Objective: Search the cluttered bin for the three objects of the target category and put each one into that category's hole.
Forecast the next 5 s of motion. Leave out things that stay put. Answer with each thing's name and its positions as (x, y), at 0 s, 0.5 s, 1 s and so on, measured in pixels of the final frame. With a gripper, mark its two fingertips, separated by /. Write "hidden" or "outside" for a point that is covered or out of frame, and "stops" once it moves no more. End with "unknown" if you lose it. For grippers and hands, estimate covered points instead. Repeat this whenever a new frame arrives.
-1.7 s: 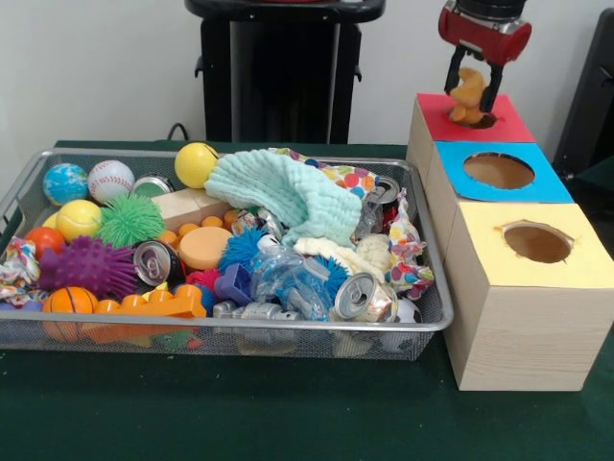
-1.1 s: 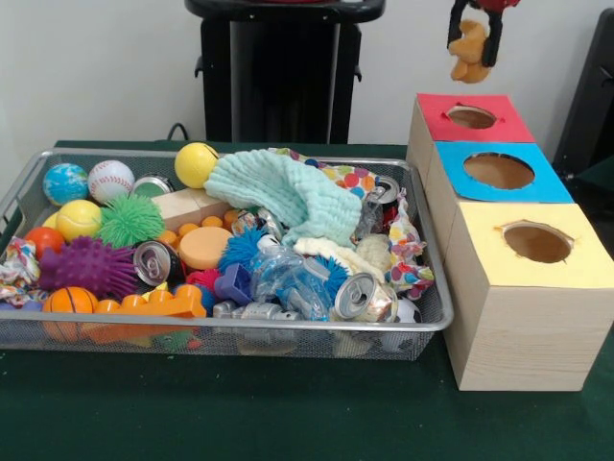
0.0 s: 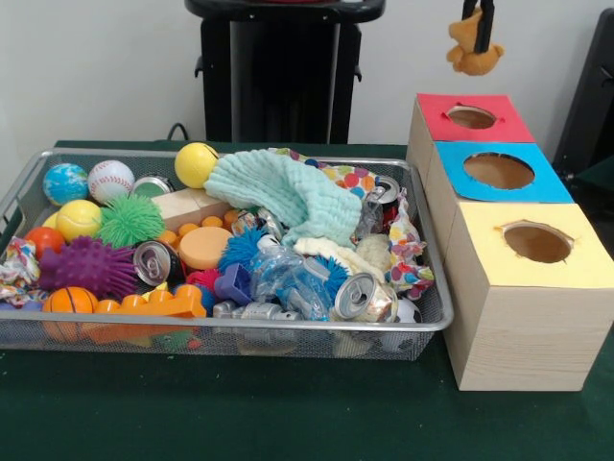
small tan plush animal: (475, 45) (470, 84) (386, 150) (324, 167) stops
gripper: (466, 46)/(465, 45) (476, 53)/(453, 46) (475, 56)/(447, 47) (476, 62)/(447, 53) (410, 65)/(385, 54) (252, 63)/(239, 51) (218, 95)/(205, 80) (247, 133)/(229, 118) (276, 134)/(255, 121) (288, 108)/(265, 95) (310, 116)/(286, 103)

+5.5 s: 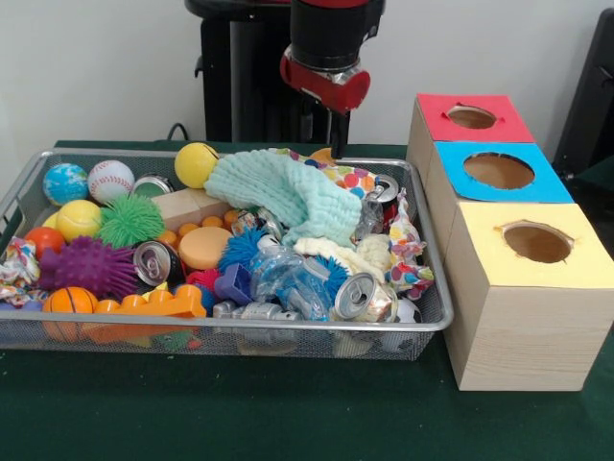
small tan plush animal: (324, 167) (324, 168) (325, 171) (325, 174) hidden hidden (327, 159) (307, 145) (321, 130) (352, 113) (415, 102)
gripper: (327, 153)/(304, 140) (326, 171)/(303, 158) (325, 181)/(303, 168) (323, 195)/(301, 182) (314, 192)/(309, 190) (315, 190)/(315, 190) (304, 155)/(304, 155) (280, 140)/(280, 140) (284, 131)/(284, 131) (331, 112)/(331, 112) (395, 102)/(395, 102)

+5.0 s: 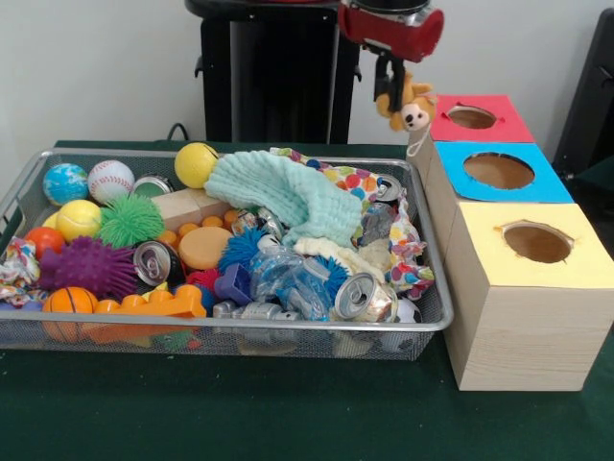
small tan plush animal: (407, 104) (478, 91) (507, 87) (495, 103) (480, 123) (489, 123) (511, 112) (520, 103) (499, 106) (479, 112) (481, 113)
gripper: (380, 104)/(380, 104) (453, 89)/(453, 89) (481, 83)/(481, 83) (469, 102)/(469, 102) (456, 127)/(456, 127) (445, 128)/(445, 128) (478, 114)/(478, 114) (498, 102)/(498, 102) (473, 106)/(473, 106) (453, 121)/(453, 121) (454, 121)/(454, 121)

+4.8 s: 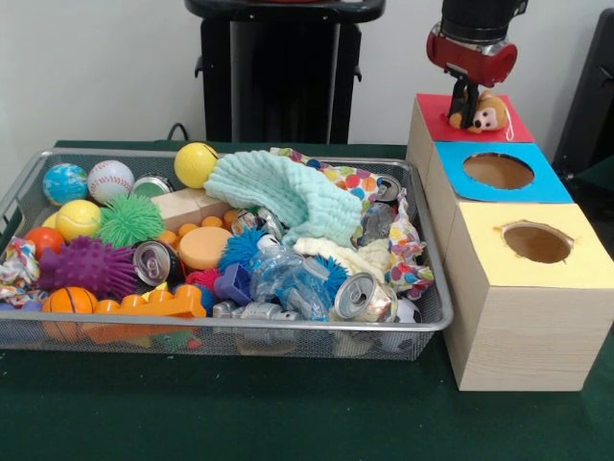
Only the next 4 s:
gripper: (453, 121)/(453, 121) (454, 126)/(451, 124) (464, 136)/(448, 128) (464, 136)/(448, 129) (465, 119)/(451, 112) (442, 100)/(442, 100) (431, 95)/(431, 95) (364, 83)/(364, 83) (243, 92)/(243, 92)

